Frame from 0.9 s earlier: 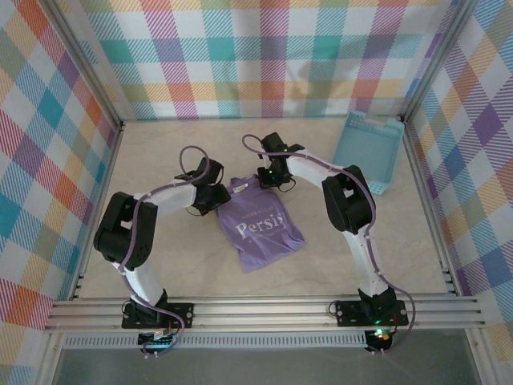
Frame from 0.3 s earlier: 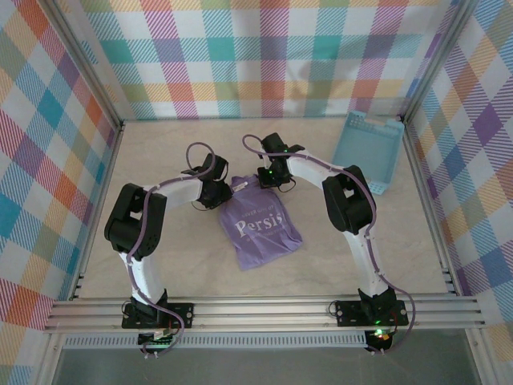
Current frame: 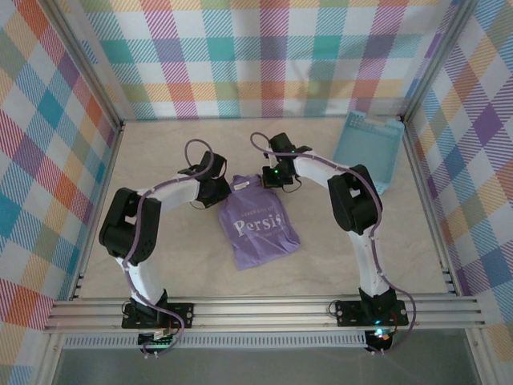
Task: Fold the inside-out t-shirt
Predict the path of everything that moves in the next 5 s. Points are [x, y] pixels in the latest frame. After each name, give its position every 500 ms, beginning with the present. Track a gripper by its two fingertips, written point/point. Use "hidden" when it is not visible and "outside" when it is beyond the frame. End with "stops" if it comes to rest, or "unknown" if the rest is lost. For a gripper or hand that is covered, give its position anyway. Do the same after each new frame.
purple t-shirt: [256, 221] [244, 192] [240, 143] [249, 199] [250, 209] [248, 210] [248, 210] [250, 210] [250, 210] [246, 211] [210, 193]
robot's left gripper: [222, 195]/[223, 195] [211, 163]/[212, 163] [210, 142]/[210, 142] [224, 218]/[225, 218] [218, 206]/[218, 206] [215, 211]/[219, 209] [196, 203]/[212, 196] [218, 215]/[233, 209] [212, 201]/[230, 196] [238, 213]/[263, 209] [175, 173]/[201, 175]
robot's right gripper: [266, 184]/[267, 184] [264, 151]/[264, 151] [268, 120]/[268, 120] [278, 192]/[279, 192] [271, 181]/[272, 181] [268, 185]/[269, 185] [270, 184]/[284, 183] [276, 210]/[279, 210] [278, 201]/[292, 199] [303, 198]/[324, 197] [310, 199]/[333, 199]

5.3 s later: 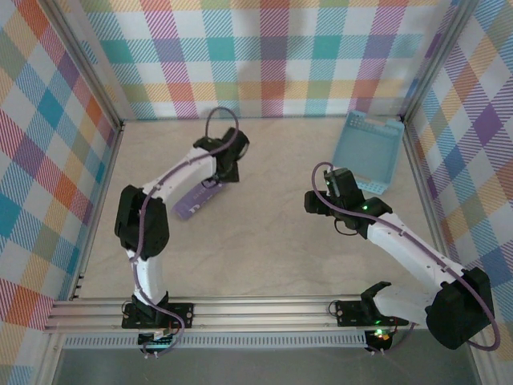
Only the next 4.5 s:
purple t-shirt: [197, 188] [197, 180] [173, 157] [166, 156] [163, 156] [154, 156] stops
robot's left gripper: [197, 177]/[224, 176] [191, 218]/[214, 208] [156, 188]/[175, 177] [158, 174]/[179, 164] [204, 167]/[223, 159] [172, 179]/[193, 170] [159, 196]/[187, 190] [159, 195]/[187, 191] [161, 191]/[188, 188] [161, 191]/[188, 188]
robot's right gripper: [311, 199]/[334, 199] [309, 201]/[332, 201] [310, 205]/[334, 206] [311, 205]/[334, 205] [309, 207]/[333, 207] [313, 203]/[338, 203] [334, 194]/[362, 192] [333, 190]/[360, 187] [338, 186]/[365, 186] [338, 186]/[364, 186]

